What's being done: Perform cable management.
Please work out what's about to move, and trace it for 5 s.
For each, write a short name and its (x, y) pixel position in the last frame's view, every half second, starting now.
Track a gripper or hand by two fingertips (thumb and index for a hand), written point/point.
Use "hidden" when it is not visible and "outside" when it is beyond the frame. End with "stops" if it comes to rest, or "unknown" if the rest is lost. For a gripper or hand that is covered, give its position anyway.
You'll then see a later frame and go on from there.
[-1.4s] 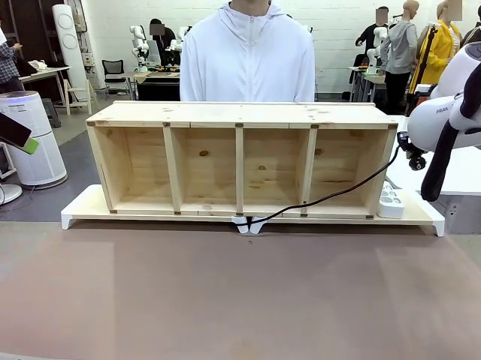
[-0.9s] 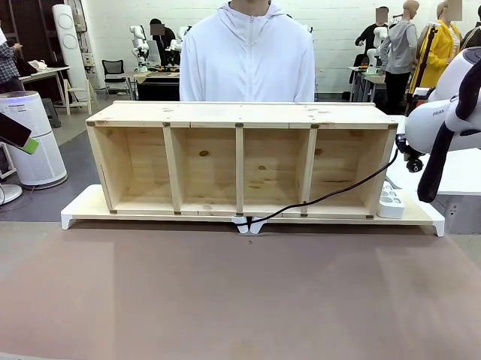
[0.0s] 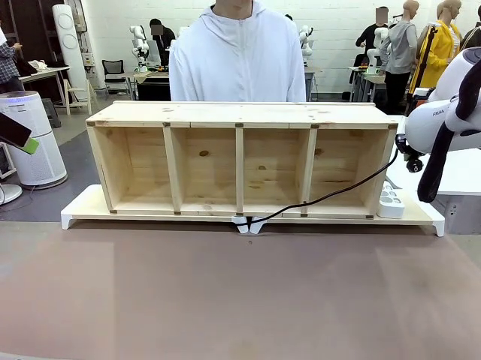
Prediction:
black power cable with plug: (334, 194) (334, 194) (334, 194) (336, 198) (337, 201) (339, 206) (339, 212) (341, 216) (343, 218) stops
human hand: outside outside (401, 171)/(410, 180) (402, 169)/(409, 179) (403, 167)/(408, 178) (402, 164)/(404, 175) (399, 159)/(398, 170) (400, 156)/(397, 166) (402, 157)/(399, 167) (404, 165)/(404, 173) (410, 176)/(416, 179)
robot's right gripper: (413, 159)/(407, 159) (413, 159)/(407, 159) (413, 159)/(407, 159) (413, 159)/(407, 159) (416, 159)/(405, 159) (425, 159)/(399, 157) (428, 157)/(397, 155) stops

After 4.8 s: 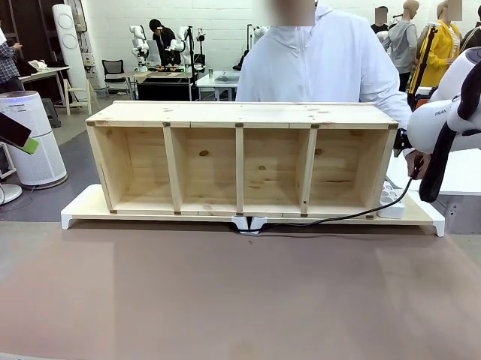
black power cable with plug: (346, 218) (345, 224) (348, 228) (361, 233) (360, 261) (376, 233) (371, 233) stops
human hand: (410, 174)/(416, 177) (408, 179)/(415, 182) (418, 183)/(426, 185) (464, 185)/(473, 182) outside (393, 169)/(398, 170) (385, 185)/(391, 187) (385, 185)/(389, 187) (384, 184)/(389, 187) (385, 183)/(390, 185) (387, 179)/(393, 180)

